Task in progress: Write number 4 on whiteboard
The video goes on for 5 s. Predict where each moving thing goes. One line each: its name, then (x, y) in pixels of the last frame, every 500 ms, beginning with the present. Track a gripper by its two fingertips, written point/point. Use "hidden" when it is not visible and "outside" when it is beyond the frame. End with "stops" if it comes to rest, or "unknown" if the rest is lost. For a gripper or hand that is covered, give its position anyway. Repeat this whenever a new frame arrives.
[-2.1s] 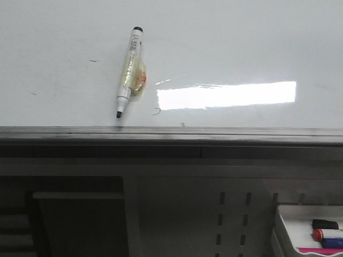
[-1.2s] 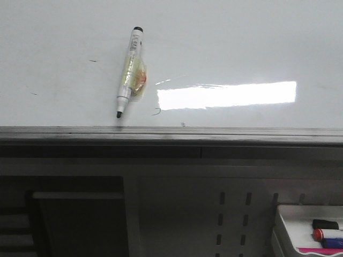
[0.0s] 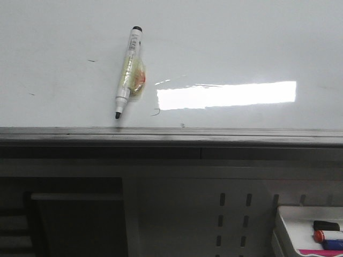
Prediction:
white marker with black tip and taped magnet: (130, 72) (130, 72) (130, 72) (131, 74) (133, 76) (135, 61) (139, 60) (138, 58) (131, 46) (223, 30) (235, 32)
left gripper: outside outside (130, 87)/(115, 40) (128, 94)/(115, 57) (126, 104)/(114, 79) (113, 100)/(112, 65) (115, 105)/(117, 64) (115, 104)/(118, 64) (119, 103)/(122, 44) outside outside
right gripper: outside outside outside outside outside (203, 29)/(198, 6) (143, 72)/(158, 40) (133, 96)/(156, 52) (129, 87)/(155, 35) (212, 56)/(232, 29) (223, 51)/(232, 26)

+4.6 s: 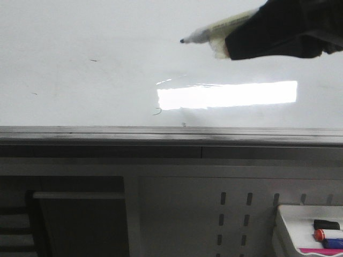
white marker with black tip and taped magnet: (241, 27) (234, 34) (228, 39) (211, 51) (188, 70) (274, 52) (275, 32) (250, 40) (246, 72) (243, 104) (233, 82)
right gripper: (228, 50)/(248, 28) (221, 52)/(228, 26) (215, 53)/(212, 24) (199, 67)/(191, 35) (178, 87)/(166, 52) (267, 66)/(268, 19) (267, 46)/(272, 4) (241, 56)/(243, 17) (238, 88)/(238, 46) (235, 121)/(233, 75) (231, 112)/(247, 63)

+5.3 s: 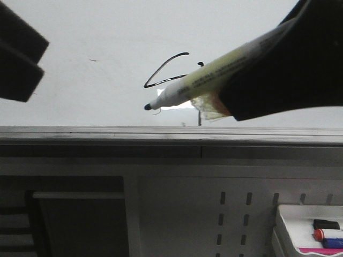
white marker with black tip and taped magnet: (228, 68) (205, 55) (213, 65) (211, 73) (211, 72) (212, 71) (208, 69) (198, 62) (147, 49) (105, 42) (107, 48)
left gripper: (35, 87)/(43, 52) (156, 110)/(157, 65) (184, 125)/(171, 78) (182, 136)/(169, 88) (184, 135)/(170, 87) (192, 128)/(177, 83) (196, 121)/(180, 78) (198, 108)/(182, 71) (150, 84)/(148, 49) (112, 70)/(129, 41) (116, 72)/(138, 38)
right gripper: (229, 107)/(255, 56) (203, 99)/(228, 51) (210, 111)/(233, 62) (212, 119)/(233, 67) (213, 118)/(233, 66) (214, 116)/(235, 64) (214, 104)/(235, 51) (213, 74)/(234, 18) outside outside outside

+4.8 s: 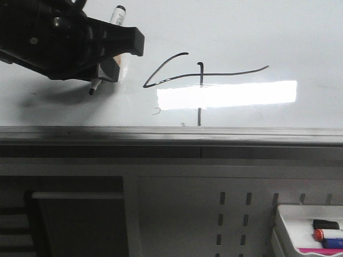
white marker with black tip and taped magnet: (108, 49) (104, 46) (104, 46) (105, 47) (107, 48) (108, 49) (109, 53) (109, 57) stops
left gripper: (117, 74)/(141, 45) (115, 68)/(134, 27) (115, 68)/(131, 26) (116, 69)/(134, 27) (118, 70)/(136, 29) (120, 70)/(137, 29) (102, 68)/(135, 37) (80, 66)/(133, 47) outside outside outside

